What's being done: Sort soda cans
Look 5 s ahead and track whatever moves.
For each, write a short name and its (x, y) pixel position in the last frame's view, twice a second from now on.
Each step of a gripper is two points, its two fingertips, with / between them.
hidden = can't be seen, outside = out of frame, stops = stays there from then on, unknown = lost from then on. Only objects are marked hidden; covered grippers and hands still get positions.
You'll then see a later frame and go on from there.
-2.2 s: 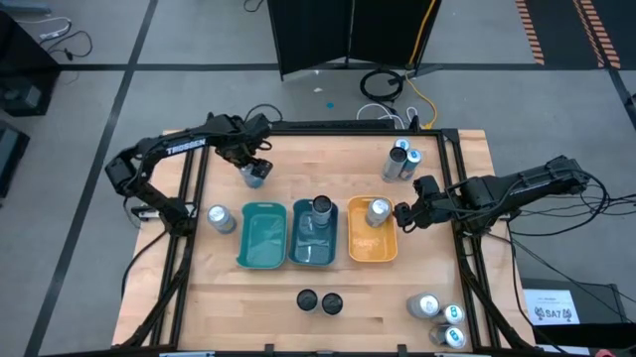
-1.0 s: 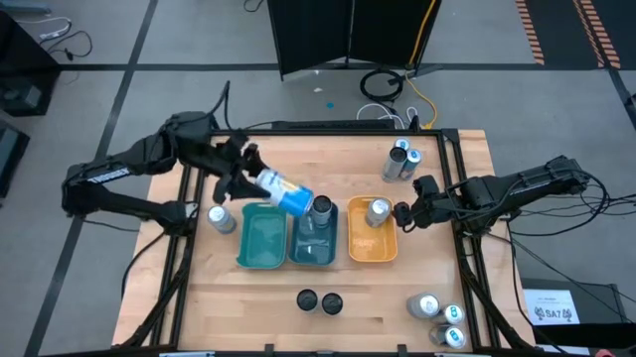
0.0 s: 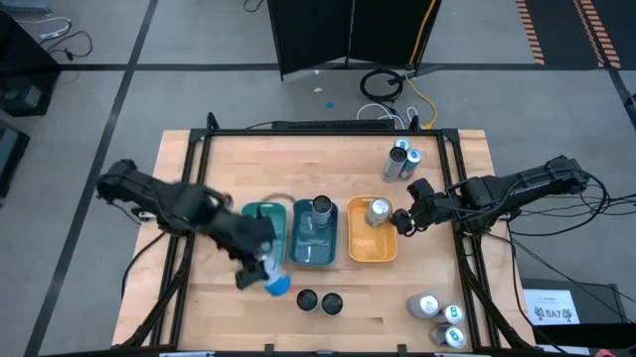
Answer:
blue and white soda can: (272, 276) hidden hidden hidden hidden hidden hidden hidden hidden (281, 296) (281, 296)
robot's left gripper: (264, 258)/(268, 278) (260, 275)/(273, 294) (269, 281)/(282, 299) (272, 283)/(286, 302) (267, 286)/(284, 308) (265, 281)/(283, 304) (271, 274)/(284, 302) (280, 273)/(276, 305) (285, 259)/(281, 291) (272, 253)/(269, 285) (268, 255)/(265, 286)
robot's right gripper: (390, 220)/(408, 212) (392, 228)/(409, 217) (393, 232)/(410, 220) (393, 232)/(409, 220) (392, 232)/(409, 220) (392, 240)/(407, 227) (386, 263)/(392, 244) (367, 303)/(365, 273) (348, 315)/(349, 283) (335, 317)/(340, 287) (333, 318)/(336, 287)

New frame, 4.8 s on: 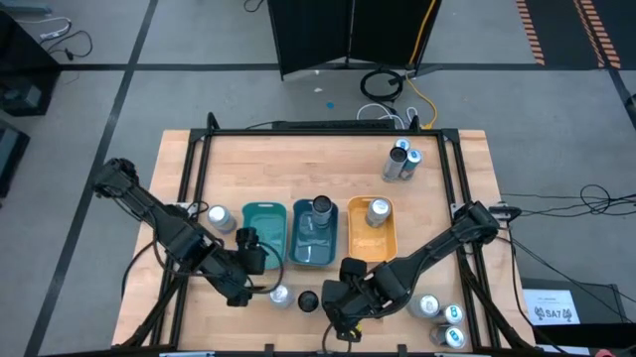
robot's left gripper: (269, 256)/(266, 287) (268, 255)/(265, 286) (269, 252)/(266, 283) (273, 244)/(271, 275) (273, 243)/(271, 274) (272, 243)/(270, 274) (272, 243)/(270, 274) (273, 244)/(270, 274) (273, 245)/(271, 276) (273, 246)/(271, 276) (281, 251)/(282, 282)
robot's right gripper: (334, 318)/(338, 287) (330, 315)/(332, 285) (336, 307)/(337, 287) (340, 283)/(343, 264) (328, 246)/(336, 229) (320, 243)/(328, 227) (320, 241)/(328, 225) (319, 244)/(328, 226) (320, 241)/(330, 223) (328, 247)/(339, 228) (340, 276)/(349, 254)

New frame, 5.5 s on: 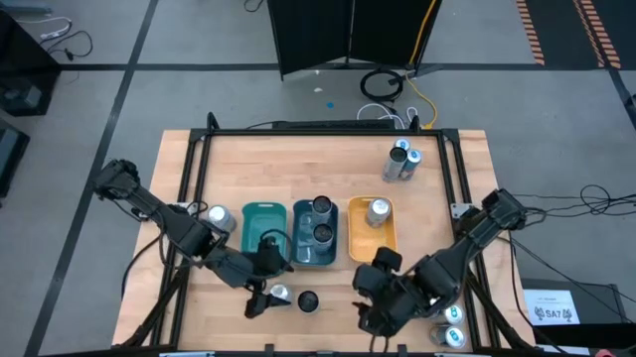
silver can with black top: (308, 300) hidden hidden hidden hidden hidden hidden hidden hidden hidden (303, 207)
robot's left gripper: (295, 272)/(291, 304) (309, 280)/(312, 314) (308, 289)/(313, 321) (307, 288)/(312, 319) (308, 289)/(312, 321) (309, 290)/(314, 316) (304, 285)/(308, 305) (288, 235)/(292, 257) (296, 207)/(295, 227) (301, 197)/(299, 215) (304, 192)/(303, 210)
robot's right gripper: (353, 302)/(361, 278) (364, 318)/(370, 293) (372, 328)/(377, 301) (372, 322)/(379, 296) (373, 322)/(379, 296) (374, 322)/(379, 295) (374, 317)/(379, 290) (368, 297)/(378, 273) (358, 276)/(373, 257) (353, 265)/(370, 248) (351, 260)/(368, 244)

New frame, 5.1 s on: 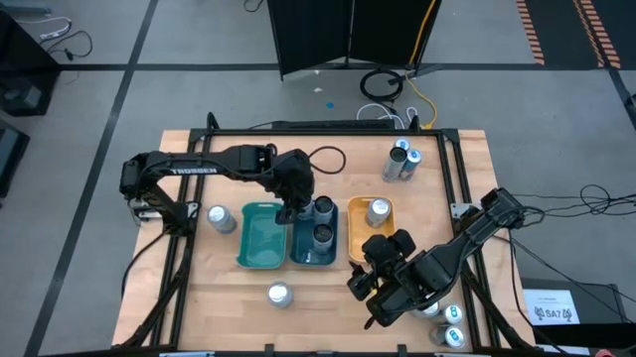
robot's left gripper: (306, 193)/(304, 211) (304, 199)/(303, 216) (304, 199)/(303, 216) (304, 196)/(303, 216) (300, 188)/(301, 209) (277, 190)/(284, 210) (258, 218)/(270, 237) (264, 275)/(280, 289) (263, 284)/(282, 294) (267, 286)/(287, 296) (277, 285)/(296, 295)
robot's right gripper: (351, 260)/(368, 244) (350, 260)/(368, 244) (349, 260)/(367, 245) (349, 261)/(366, 245) (350, 261)/(367, 245) (351, 264)/(367, 246) (361, 283)/(374, 261) (371, 299)/(382, 276) (375, 306)/(385, 281) stops

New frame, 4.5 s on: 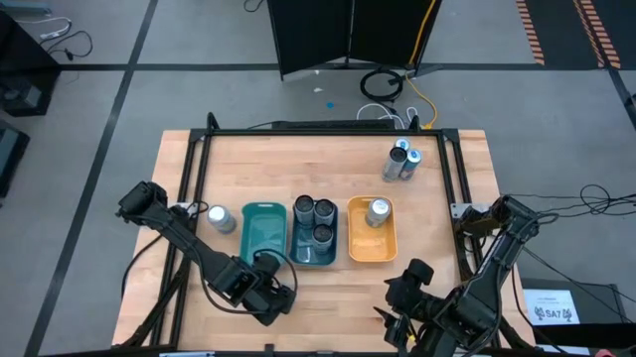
robot's left gripper: (267, 286)/(287, 296) (277, 285)/(296, 295) (278, 276)/(297, 288) (286, 266)/(303, 279) (276, 243)/(277, 269) (247, 232)/(246, 257) (228, 233)/(225, 256) stops
robot's right gripper: (375, 306)/(385, 281) (375, 306)/(384, 281) (374, 307)/(383, 282) (369, 314)/(378, 289) (352, 294)/(362, 269) (300, 285)/(307, 259) (278, 282)/(284, 258) (276, 300)/(279, 277) (285, 296)/(287, 273) (279, 297)/(281, 275) (276, 297)/(280, 274)

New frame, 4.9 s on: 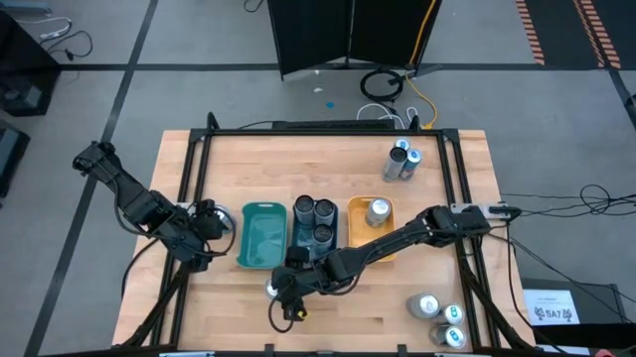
blue and white soda can: (277, 288) (277, 288) (277, 288) (277, 288) (277, 288) (287, 275) (338, 270) (376, 252) (378, 233) (368, 227) (362, 224)
robot's right gripper: (277, 297)/(280, 274) (277, 298)/(280, 273) (275, 299)/(279, 271) (272, 300)/(275, 272) (273, 297)/(275, 276) (280, 285)/(287, 265) (330, 274)/(345, 258) (372, 253)/(388, 237) (372, 232)/(387, 220) (358, 225)/(373, 215) (352, 223)/(367, 212)

